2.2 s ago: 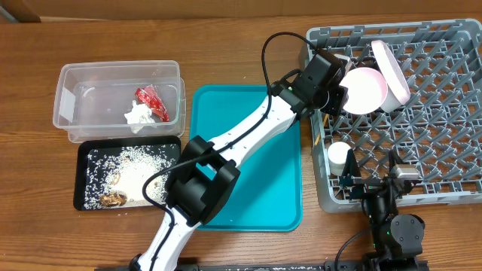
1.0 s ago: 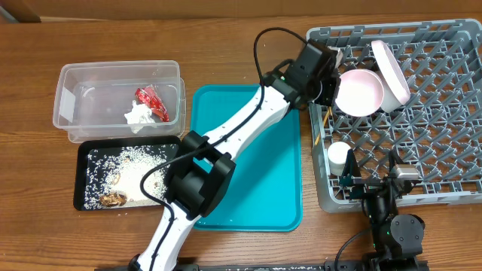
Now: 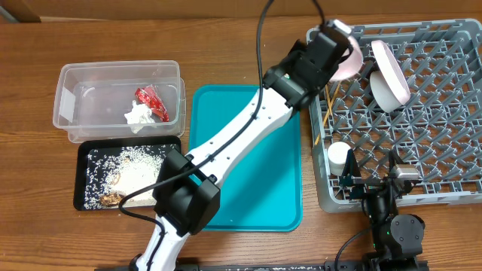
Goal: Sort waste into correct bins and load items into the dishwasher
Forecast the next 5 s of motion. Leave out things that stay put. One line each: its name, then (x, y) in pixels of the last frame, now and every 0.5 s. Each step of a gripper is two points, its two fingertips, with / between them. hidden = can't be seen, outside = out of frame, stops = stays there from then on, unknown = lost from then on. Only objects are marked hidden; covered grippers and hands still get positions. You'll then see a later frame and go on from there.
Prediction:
small pink bowl: (342, 60) (343, 60) (344, 59) (346, 60) (346, 61) (345, 62) (337, 77) (337, 91) stops
robot's left gripper: (315, 47)/(315, 47) (324, 52)/(324, 52) (331, 50)/(331, 50) (338, 50)/(338, 50) (338, 45)/(339, 45) (335, 51)/(335, 52) (324, 71)/(325, 87) (315, 57)/(326, 90) (209, 74)/(254, 91) (214, 95)/(244, 103) (203, 90)/(248, 103)

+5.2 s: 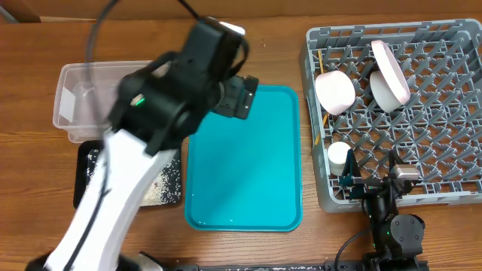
robot's left gripper: (193, 71)/(242, 85) (98, 68)/(158, 68) (112, 127)/(160, 127) (130, 156)/(171, 155) (137, 160)/(175, 159) stops

